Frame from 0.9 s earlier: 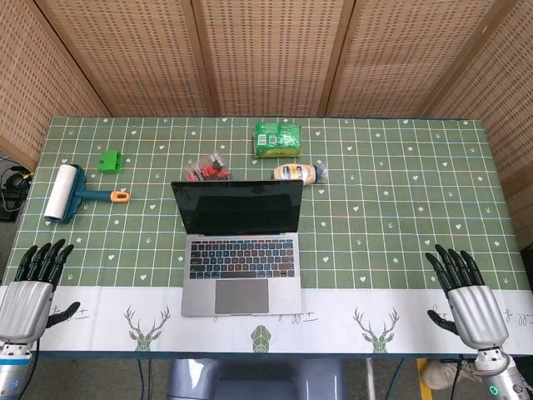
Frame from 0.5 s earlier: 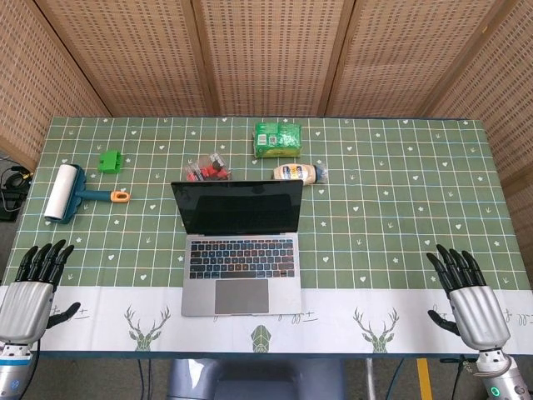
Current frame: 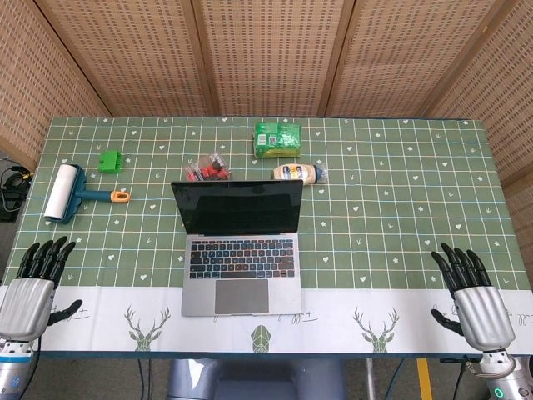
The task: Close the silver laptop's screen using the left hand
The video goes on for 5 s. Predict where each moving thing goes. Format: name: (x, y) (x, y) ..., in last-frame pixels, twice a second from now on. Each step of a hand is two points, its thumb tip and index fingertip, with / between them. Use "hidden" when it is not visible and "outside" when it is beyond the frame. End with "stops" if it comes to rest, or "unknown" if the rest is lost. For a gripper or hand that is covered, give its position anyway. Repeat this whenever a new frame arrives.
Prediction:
silver laptop: (241, 248) (241, 248) (241, 248) (241, 248) (241, 248) (241, 252) (241, 262) (241, 269) (241, 274) stops
left robot hand: (81, 302)/(74, 243) (99, 242)/(119, 205) (157, 201)/(182, 172) (198, 173)/(222, 153) (220, 179)/(238, 171) (227, 188)/(238, 188) (234, 205)/(243, 209) (243, 235)/(253, 240) (250, 263)/(260, 268) (248, 280)/(258, 285) (243, 287)/(252, 291)
right robot hand: (432, 311)/(432, 252) (437, 307)/(441, 248) (449, 300)/(457, 241) (457, 296)/(471, 235) (461, 294)/(476, 233) stops

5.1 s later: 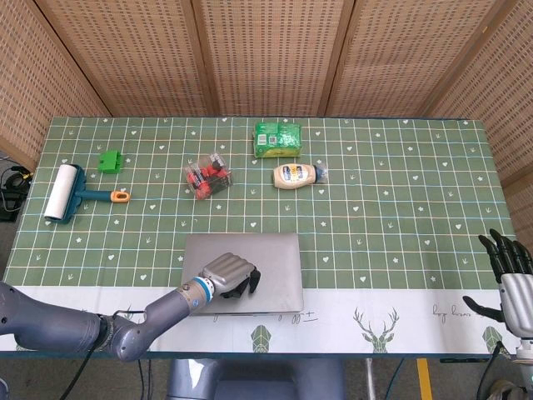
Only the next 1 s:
left robot hand: (242, 288)/(251, 292) (237, 290)/(245, 295) (231, 285)/(246, 276)

